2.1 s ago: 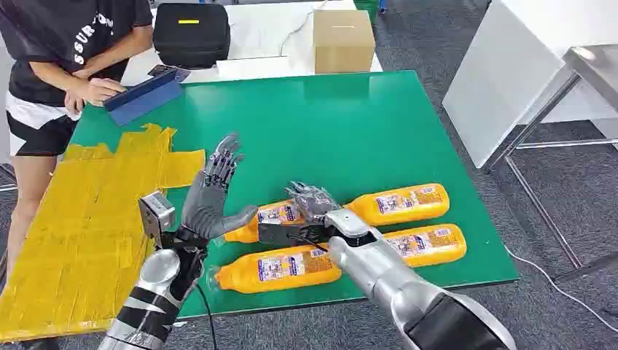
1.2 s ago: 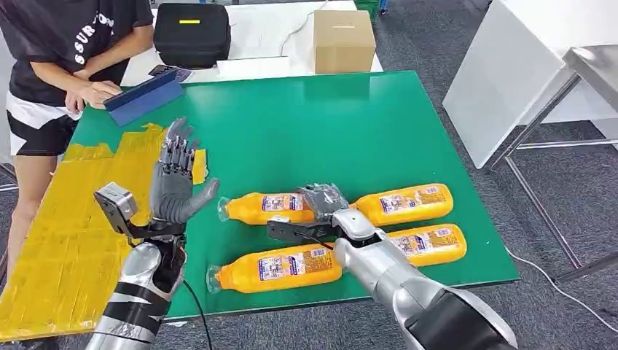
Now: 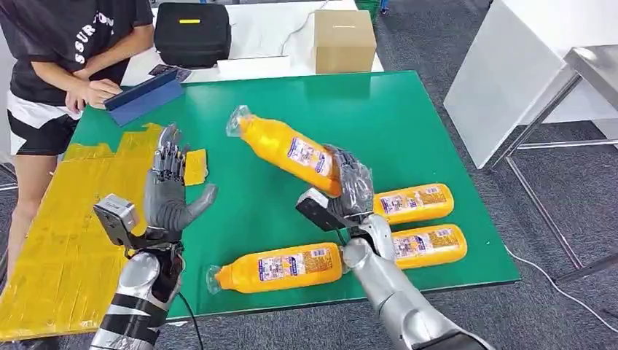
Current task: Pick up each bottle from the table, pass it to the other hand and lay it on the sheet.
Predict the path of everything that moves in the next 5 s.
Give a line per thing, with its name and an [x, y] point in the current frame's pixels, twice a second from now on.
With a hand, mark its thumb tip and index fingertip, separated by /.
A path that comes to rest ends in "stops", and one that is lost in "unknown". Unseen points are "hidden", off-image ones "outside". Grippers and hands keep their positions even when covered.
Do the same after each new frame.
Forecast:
orange detergent bottle: [292, 155] [308, 148] [268, 168] [247, 174] [236, 175] [226, 173] [207, 163] [175, 153] [143, 158] [133, 168] [120, 187]
left robot hand: [214, 186]/[187, 146] [247, 198]/[224, 149] [260, 195]/[241, 145] [255, 192]/[244, 137] [251, 187]/[247, 144] [246, 182]/[241, 149] [231, 169]/[215, 138] [202, 159]/[187, 127] [172, 170]/[170, 129] [162, 180]/[161, 139] [151, 196]/[148, 157]
right robot hand: [323, 196]/[325, 147] [317, 195]/[335, 153] [275, 213]/[295, 170] [260, 221]/[276, 174] [252, 220]/[267, 174] [246, 219]/[262, 173] [245, 221]/[265, 166] [258, 222]/[286, 151] [279, 217]/[314, 137] [282, 216]/[319, 133] [282, 217]/[319, 133]
human hand on the left: [112, 90]/[121, 92] [114, 86]/[123, 87] [120, 76]/[130, 73] [135, 72]/[146, 69] [142, 70]/[153, 67] [146, 70]/[157, 67] [146, 72]/[157, 70] [145, 72]/[156, 70] [147, 73]/[158, 71] [23, 2]/[29, 0] outside

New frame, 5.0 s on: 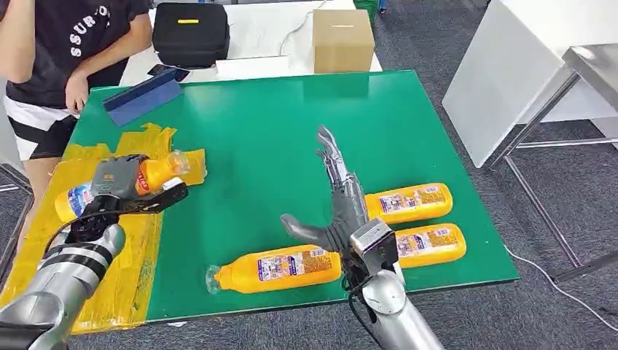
orange detergent bottle: [120, 187] [117, 208] [117, 217] [114, 214] [115, 213] [121, 210] [135, 208] stops
left robot hand: [151, 196]/[148, 157] [148, 215]/[146, 177] [151, 223]/[141, 175] [153, 220]/[130, 168] [153, 217]/[127, 166] [161, 214]/[135, 165] [184, 216]/[165, 172] [185, 206]/[157, 157] [178, 196]/[136, 144] [172, 197]/[125, 145] [179, 196]/[130, 146]
right robot hand: [282, 217]/[319, 133] [279, 214]/[317, 131] [277, 212]/[314, 131] [275, 212]/[311, 134] [271, 219]/[301, 142] [261, 246]/[273, 172] [265, 255]/[270, 184] [273, 264]/[271, 198] [283, 277]/[271, 216] [290, 283]/[274, 225] [290, 288]/[271, 232]

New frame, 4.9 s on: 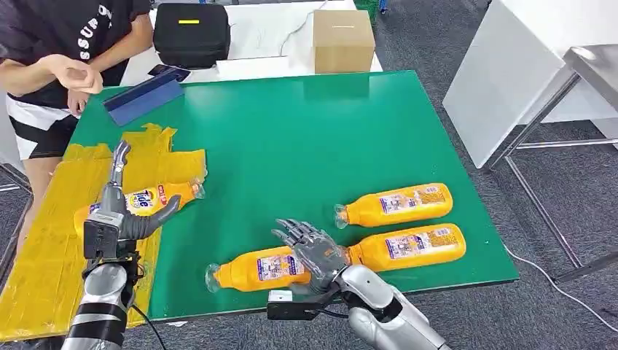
orange detergent bottle: [135, 209] [135, 209] [134, 201] [152, 166] [183, 117] [213, 69] stops
orange detergent bottle: [276, 268] [274, 262] [274, 256] [273, 247] [271, 236] [269, 225] [295, 196] [294, 189] [269, 196] [241, 213] [239, 213]
left robot hand: [179, 196]/[129, 146] [179, 197]/[130, 146] [180, 200]/[126, 148] [180, 203]/[124, 151] [182, 205]/[125, 153] [183, 208]/[127, 155] [208, 214]/[166, 153] [226, 238]/[220, 173] [232, 240]/[228, 180] [235, 233]/[234, 174] [236, 233]/[237, 173]
right robot hand: [290, 287]/[271, 231] [290, 291]/[271, 237] [293, 283]/[274, 236] [293, 271]/[279, 229] [290, 263]/[283, 219] [288, 254]/[288, 209] [297, 232]/[315, 189] [295, 225]/[313, 181] [274, 233]/[290, 187] [252, 248]/[261, 200] [248, 249]/[259, 202]
human hand on the left: [89, 68]/[100, 79] [105, 50]/[120, 52] [107, 126]/[110, 137] [114, 154]/[110, 168] [130, 107]/[132, 114] [147, 60]/[154, 61] [148, 70]/[158, 70] [147, 68]/[156, 68] [149, 50]/[160, 57] stops

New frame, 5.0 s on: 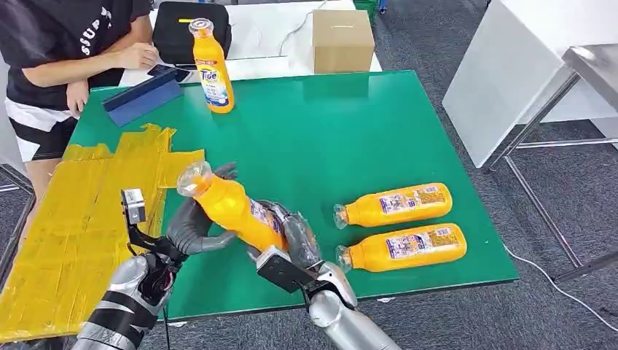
orange detergent bottle: [239, 213] [243, 219] [243, 217] [233, 216] [228, 212] [224, 211] [210, 201] [180, 179] [150, 158] [144, 179] [138, 199]
left robot hand: [236, 233]/[237, 173] [242, 234]/[243, 174] [245, 236]/[248, 174] [246, 233]/[253, 174] [243, 229]/[247, 180] [239, 225]/[236, 184] [225, 216]/[225, 174] [195, 200]/[204, 156] [166, 184]/[183, 137] [166, 200]/[177, 154] [166, 216]/[171, 170]
right robot hand: [248, 249]/[259, 202] [255, 255]/[261, 208] [252, 253]/[260, 206] [241, 253]/[250, 204] [236, 251]/[245, 201] [234, 251]/[240, 198] [244, 246]/[257, 190] [270, 235]/[303, 171] [297, 224]/[349, 153] [297, 222]/[348, 150] [296, 219]/[348, 148]
human hand on the left: [149, 49]/[158, 55] [143, 43]/[151, 50] [147, 50]/[154, 59] [152, 66]/[166, 68] [154, 61]/[168, 64] [153, 62]/[165, 66] [150, 66]/[162, 68] stops

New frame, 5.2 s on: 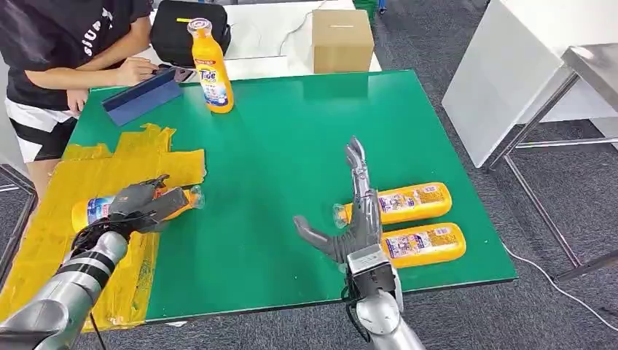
orange detergent bottle: [135, 208] [135, 207] [132, 203] [130, 202] [130, 204] [130, 204] [132, 192] [134, 179] [150, 143] [175, 91] [171, 90]
left robot hand: [166, 222]/[168, 177] [168, 224]/[165, 172] [177, 220]/[172, 165] [192, 216]/[172, 155] [206, 212]/[163, 144] [199, 211]/[145, 153] [205, 211]/[155, 156] [211, 211]/[166, 158] [214, 211]/[171, 162] [214, 213]/[173, 165] [210, 214]/[169, 168]
right robot hand: [295, 219]/[348, 147] [293, 217]/[345, 148] [292, 218]/[341, 150] [316, 216]/[352, 152] [357, 213]/[372, 153] [398, 201]/[414, 144] [398, 198]/[411, 146] [398, 195]/[409, 147] [394, 194]/[404, 147] [388, 195]/[397, 146] [386, 191]/[392, 136]
human hand on the left: [149, 66]/[158, 68] [149, 66]/[159, 68] [149, 65]/[159, 67] [149, 66]/[160, 68] [151, 69]/[162, 71] [60, 73]/[64, 91] [88, 105]/[82, 128] [116, 137]/[101, 166] [148, 136]/[139, 160] [183, 114]/[191, 126] [122, 60]/[131, 72]

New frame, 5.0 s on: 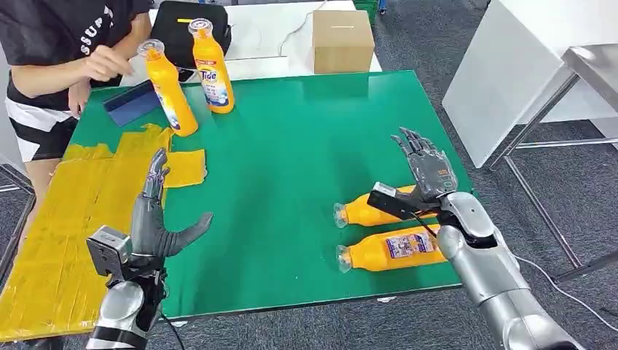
left robot hand: [210, 214]/[169, 168] [212, 216]/[172, 171] [213, 213]/[174, 170] [214, 210]/[177, 168] [215, 208]/[180, 166] [216, 209]/[180, 168] [216, 209]/[181, 170] [218, 210]/[183, 171] stops
right robot hand: [386, 191]/[392, 136] [388, 195]/[396, 145] [393, 201]/[397, 152] [397, 206]/[397, 160] [402, 212]/[398, 167] [402, 215]/[397, 172] [403, 217]/[396, 176] stops
human hand on the left: [122, 60]/[131, 72] [145, 66]/[154, 71] [145, 66]/[154, 71] [145, 66]/[154, 71] [145, 66]/[154, 71] [145, 66]/[154, 71] [145, 66]/[154, 71] [144, 64]/[154, 69] stops

